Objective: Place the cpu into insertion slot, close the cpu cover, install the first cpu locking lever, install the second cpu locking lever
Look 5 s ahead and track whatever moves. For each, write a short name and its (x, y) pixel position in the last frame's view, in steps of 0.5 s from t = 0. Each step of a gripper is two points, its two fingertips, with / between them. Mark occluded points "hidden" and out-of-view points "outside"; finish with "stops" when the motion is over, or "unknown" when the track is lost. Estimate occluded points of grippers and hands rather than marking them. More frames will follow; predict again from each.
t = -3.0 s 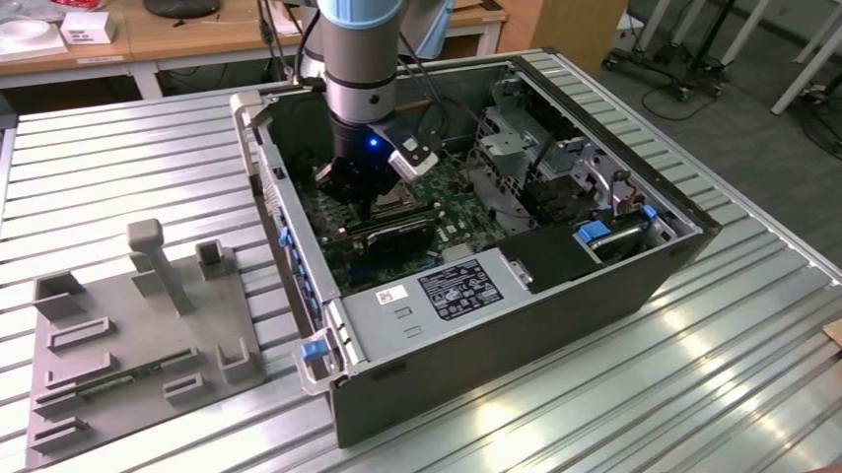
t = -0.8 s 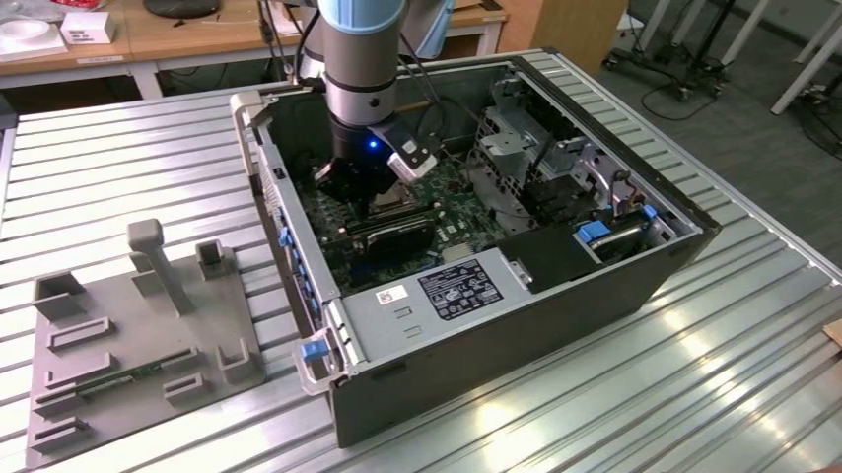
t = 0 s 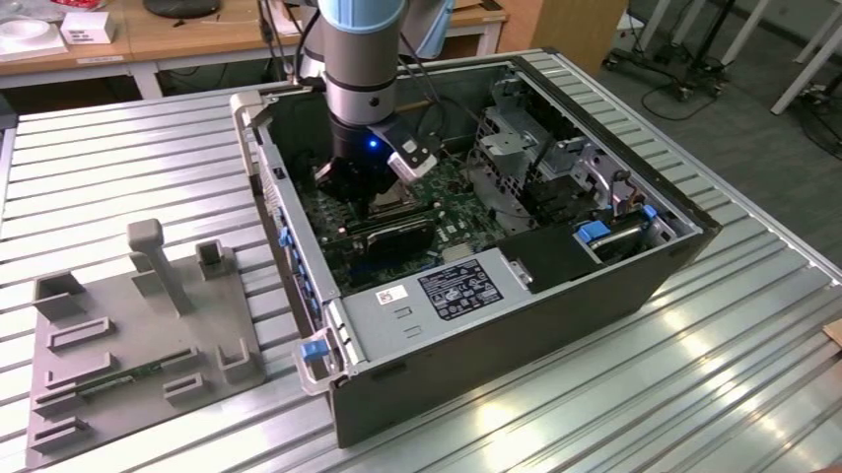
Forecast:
gripper: (364, 217)/(364, 217) (364, 213)/(364, 213) (364, 207)/(364, 207) (364, 202)/(364, 202) (364, 197)/(363, 197) (364, 194)/(363, 194) (364, 194)/(363, 194) (364, 193)/(363, 193) (364, 189)/(363, 189) (366, 188)/(365, 188) (371, 187)/(370, 187)

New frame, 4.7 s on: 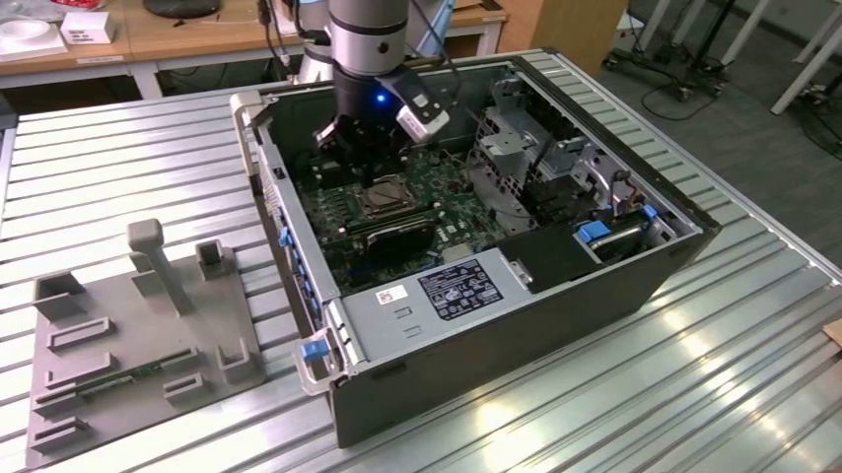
gripper: (368, 188)/(367, 188) (373, 186)/(373, 186) (381, 184)/(380, 184) (383, 184)/(383, 184) (385, 185)/(384, 185) (386, 187)/(386, 187) (386, 190)/(386, 190) (386, 192)/(386, 192) (387, 195)/(387, 195) stops

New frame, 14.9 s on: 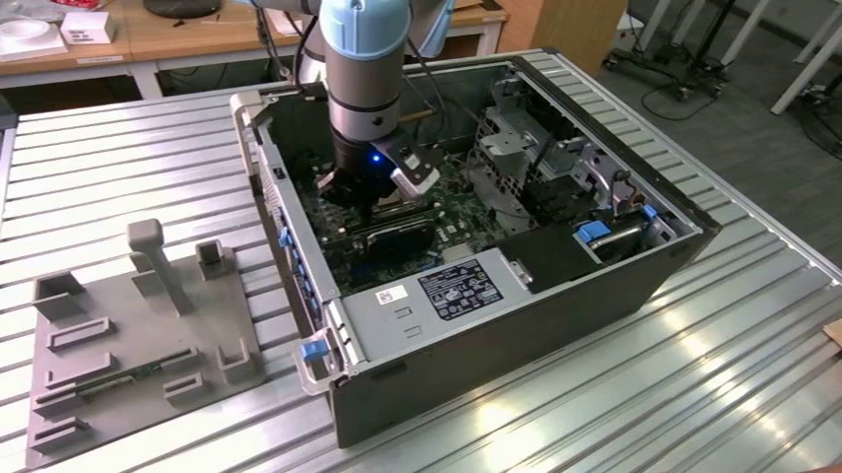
gripper: (367, 219)/(366, 219) (366, 219)/(365, 219) (366, 219)/(365, 219) (365, 219)/(365, 219) (365, 217)/(365, 217) (365, 214)/(365, 214) (365, 213)/(365, 213) (367, 212)/(366, 212) (370, 210)/(370, 210) (375, 206)/(375, 207) (375, 201)/(375, 202)

